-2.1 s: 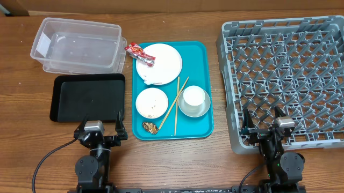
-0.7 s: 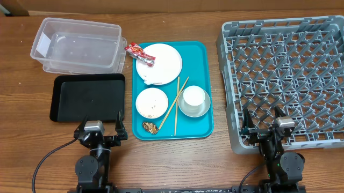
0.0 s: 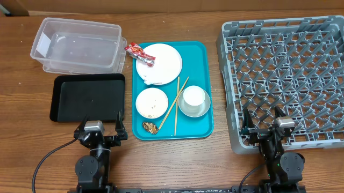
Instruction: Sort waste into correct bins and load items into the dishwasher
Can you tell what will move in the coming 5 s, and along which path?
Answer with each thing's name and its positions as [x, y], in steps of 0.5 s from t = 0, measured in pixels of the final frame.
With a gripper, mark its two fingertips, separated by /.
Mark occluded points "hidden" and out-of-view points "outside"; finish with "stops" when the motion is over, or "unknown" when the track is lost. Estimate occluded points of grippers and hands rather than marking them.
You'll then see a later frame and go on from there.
robot's left gripper: [90, 115]/[118, 112] [90, 115]/[118, 112] [91, 114]/[119, 112] [90, 108]/[119, 107] [96, 109]/[124, 106] [99, 102]/[126, 97] [118, 64]/[144, 63] [139, 67]/[160, 69] [149, 74]/[151, 74] [148, 62]/[148, 62] [101, 34]/[102, 34]
robot's right gripper: [246, 109]/[274, 107] [246, 109]/[274, 107] [246, 109]/[275, 106] [247, 107]/[275, 105] [253, 98]/[283, 100] [245, 99]/[273, 102] [243, 102]/[270, 105] stops

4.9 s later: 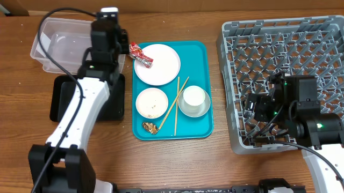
red snack wrapper: [139, 55] [139, 55] [139, 55] [139, 55] [139, 55] [139, 55] [139, 55] [141, 49] [141, 47] stops
robot's left gripper: [113, 31]/[114, 31] [85, 43]/[103, 39] [132, 49]/[149, 47] [143, 62]/[160, 59] [142, 59]/[158, 56] [141, 58]/[157, 56] [140, 62]/[156, 60] [147, 60]/[147, 60] [141, 55]/[151, 55] [142, 50]/[153, 53] [142, 52]/[153, 55]

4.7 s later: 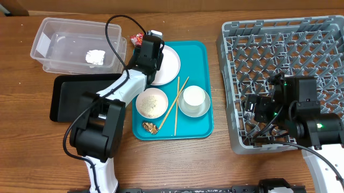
red snack wrapper: [142, 46] [142, 45] [141, 45] [143, 46] [128, 32] [116, 41] [109, 51] stops
robot's left gripper: [142, 50]/[153, 53] [140, 51]/[151, 54] [141, 51]/[146, 52] [142, 54]/[142, 54] [124, 44]/[124, 44] [88, 52]/[88, 52] [81, 66]/[106, 58] [101, 65]/[124, 58] [169, 70]/[191, 78] [179, 89]/[187, 92] [184, 94]/[184, 94]
robot's right gripper: [243, 104]/[270, 107] [243, 104]/[270, 107] [243, 104]/[270, 107] [243, 104]/[270, 107] [243, 104]/[270, 107] [243, 104]/[270, 108] [243, 103]/[270, 107] [243, 100]/[270, 103] [249, 105]/[277, 111] stops

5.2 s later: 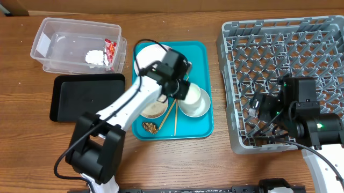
white cup: [190, 95] [193, 66] [207, 72] [213, 73] [217, 73] [217, 73] [217, 73] [231, 73] [283, 64] [306, 84] [329, 103]
robot's left gripper: [182, 90]/[183, 90] [185, 65]/[185, 65] [201, 69]/[201, 69] [208, 72]/[208, 72] [209, 73]/[209, 73] [210, 73]/[210, 73] [210, 75]/[213, 73] [177, 73]/[187, 68] [121, 83]/[140, 78] [111, 78]/[131, 74] [111, 78]/[132, 74]
robot's right gripper: [252, 102]/[281, 109] [238, 74]/[260, 76] [220, 86]/[228, 78] [216, 85]/[221, 74] [217, 84]/[221, 73] [217, 82]/[221, 73] [217, 82]/[220, 74] [223, 86]/[233, 85] [292, 70]/[309, 79] [330, 90]/outside [328, 102]/[343, 114]

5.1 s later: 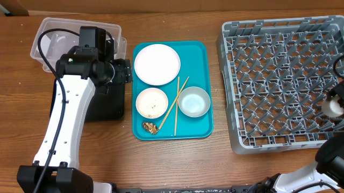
pale gray bowl: [194, 102] [194, 102] [194, 102] [194, 102] [194, 102] [194, 102] [195, 102] [196, 102] [206, 86] [245, 28] hidden
robot's right gripper: [326, 104]/[341, 116] [314, 100]/[337, 121] [299, 83]/[320, 103] [224, 76]/[249, 80] [202, 99]/[225, 102] [202, 110]/[216, 113] [206, 113]/[214, 115] [210, 113]/[210, 113] [216, 93]/[216, 93] [299, 33]/[299, 33] outside

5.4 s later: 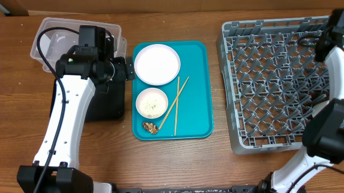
white bowl with rice: [152, 103] [152, 103] [152, 103] [152, 103] [152, 103] [151, 102] [147, 96] [143, 91] [135, 88] [113, 94] [99, 97]
robot's left gripper: [109, 76]/[134, 71] [109, 76]/[134, 71] [109, 76]/[134, 71] [109, 75]/[134, 71] [140, 85]/[164, 87] [160, 104]/[179, 109] [165, 109]/[170, 111] [166, 101]/[166, 101] [145, 87]/[145, 87] [115, 98]/[115, 98] [120, 91]/[120, 91]
robot's right gripper: outside outside [323, 85]/[335, 90] [301, 63]/[327, 80] [254, 70]/[280, 81] stops

